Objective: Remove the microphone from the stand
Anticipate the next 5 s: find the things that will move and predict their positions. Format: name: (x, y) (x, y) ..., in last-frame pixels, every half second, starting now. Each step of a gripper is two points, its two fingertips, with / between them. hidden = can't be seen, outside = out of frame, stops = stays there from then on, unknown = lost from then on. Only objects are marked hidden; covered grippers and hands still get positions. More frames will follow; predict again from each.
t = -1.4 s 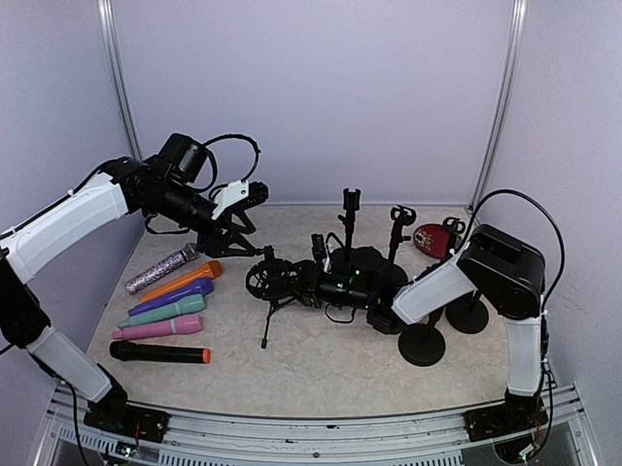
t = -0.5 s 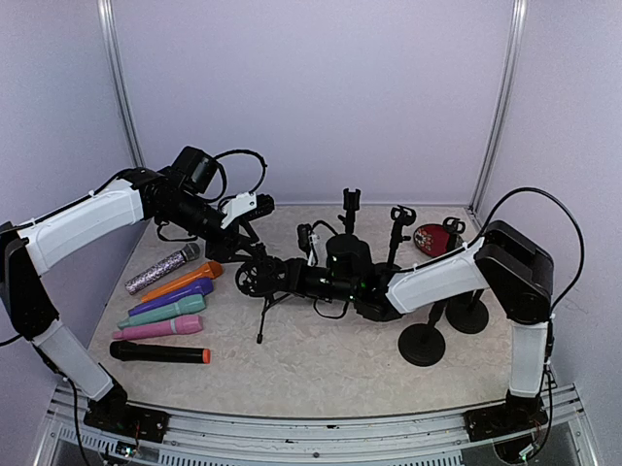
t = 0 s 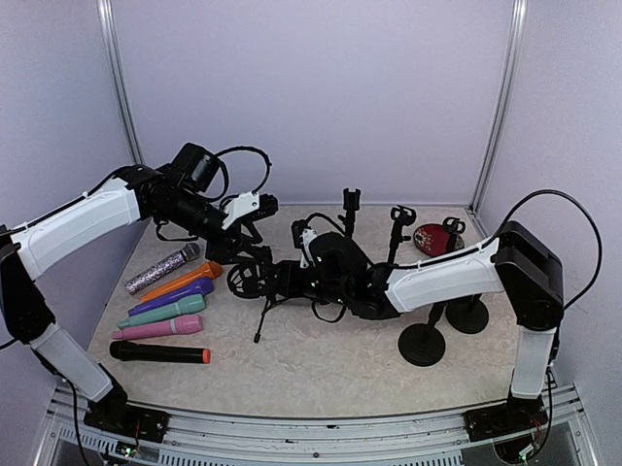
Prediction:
black tripod stand with shock mount: (263, 285) (263, 285) (263, 285) (263, 285) (270, 285) (279, 275) (290, 247) (291, 242) (290, 239) (284, 225) (280, 221)
robot's left gripper: (261, 243)/(262, 262) (259, 245)/(258, 274) (239, 258)/(231, 299) (215, 255)/(217, 277) (261, 271)/(265, 288) (276, 269)/(279, 278) (261, 227)/(265, 232) (266, 246)/(272, 260) (274, 238)/(281, 247) (260, 217)/(266, 223) (238, 203)/(256, 217)
robot's right gripper: (268, 271)/(281, 272) (282, 249)/(311, 249) (287, 257)/(318, 256) (301, 254)/(331, 254) (313, 242)/(343, 245) (333, 235)/(362, 238) (340, 234)/(368, 237) (347, 239)/(375, 242) (351, 235)/(378, 239) (350, 236)/(379, 238) (369, 209)/(410, 213)

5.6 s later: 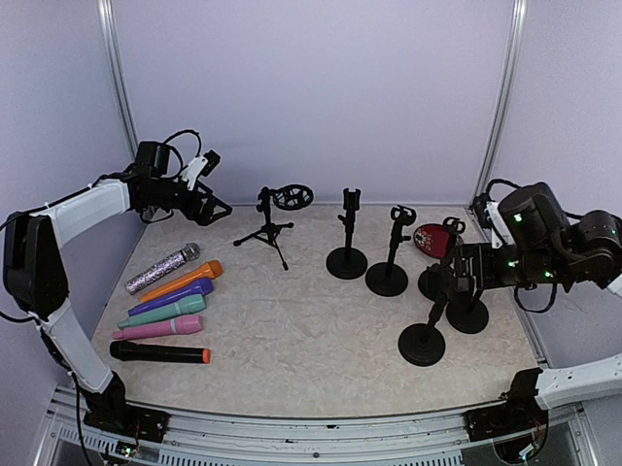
black round-base stand with cup holder: (434, 321) (432, 320) (424, 317) (354, 285) (288, 254) stops
robot's left gripper: (212, 195)/(231, 212) (209, 211)/(224, 225) (206, 207)/(219, 220) (202, 201)/(215, 213) (187, 198)/(202, 210) (186, 202)/(203, 216) (169, 213)/(189, 224) (154, 233)/(180, 241) (151, 228)/(178, 232) (150, 254)/(179, 258) (148, 250)/(178, 255)
robot's right gripper: (440, 268)/(481, 265) (432, 291)/(461, 282) (421, 278)/(439, 272) (335, 246)/(351, 241) (268, 219)/(283, 211) (275, 214)/(313, 199) (357, 246)/(399, 235) (445, 243)/(485, 242) (473, 250)/(511, 252) (472, 252)/(508, 253) (467, 252)/(503, 251)

